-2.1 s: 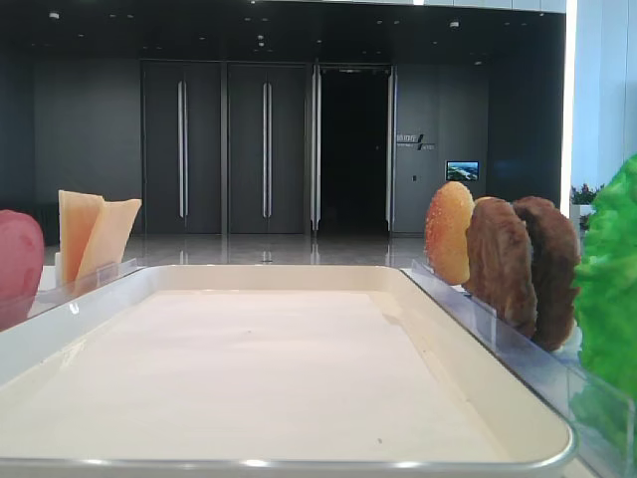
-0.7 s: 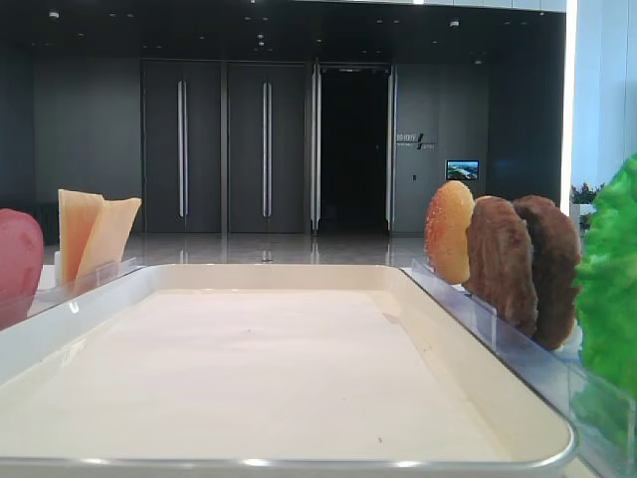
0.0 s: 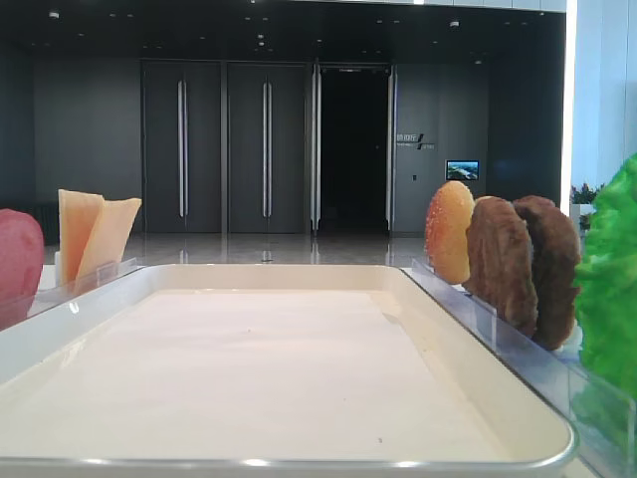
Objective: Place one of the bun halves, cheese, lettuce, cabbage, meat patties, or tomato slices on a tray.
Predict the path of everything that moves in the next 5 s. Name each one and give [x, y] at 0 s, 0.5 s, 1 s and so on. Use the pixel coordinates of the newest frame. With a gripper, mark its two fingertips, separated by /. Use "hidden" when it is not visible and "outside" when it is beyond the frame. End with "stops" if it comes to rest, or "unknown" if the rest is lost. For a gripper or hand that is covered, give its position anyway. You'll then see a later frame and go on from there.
toasted bottom bun half: hidden hidden hidden hidden hidden hidden hidden hidden hidden [78, 48] [129, 68]
robot's left gripper: outside outside outside outside outside outside outside outside outside [64, 24]/[87, 12] [153, 106]/[174, 84]

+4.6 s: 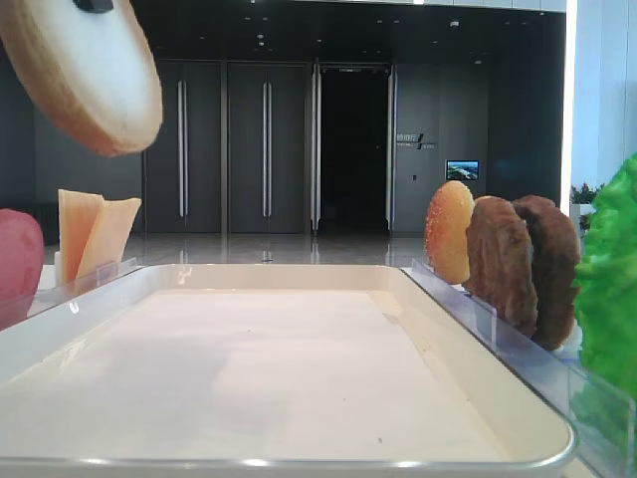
toasted bottom bun half: [81, 57] [147, 73] [212, 95] [248, 183] [256, 260] [246, 303] [247, 318] [241, 322] [215, 367] [207, 381] [207, 381]
robot's left gripper: [80, 59]/[104, 46] [162, 95]/[179, 70] [197, 118]/[211, 90] [241, 184]/[254, 161] [245, 275]/[259, 255] [234, 316]/[250, 297] [235, 320]/[258, 291] [214, 332]/[276, 251] [115, 305]/[197, 232] outside/[42, 83] outside

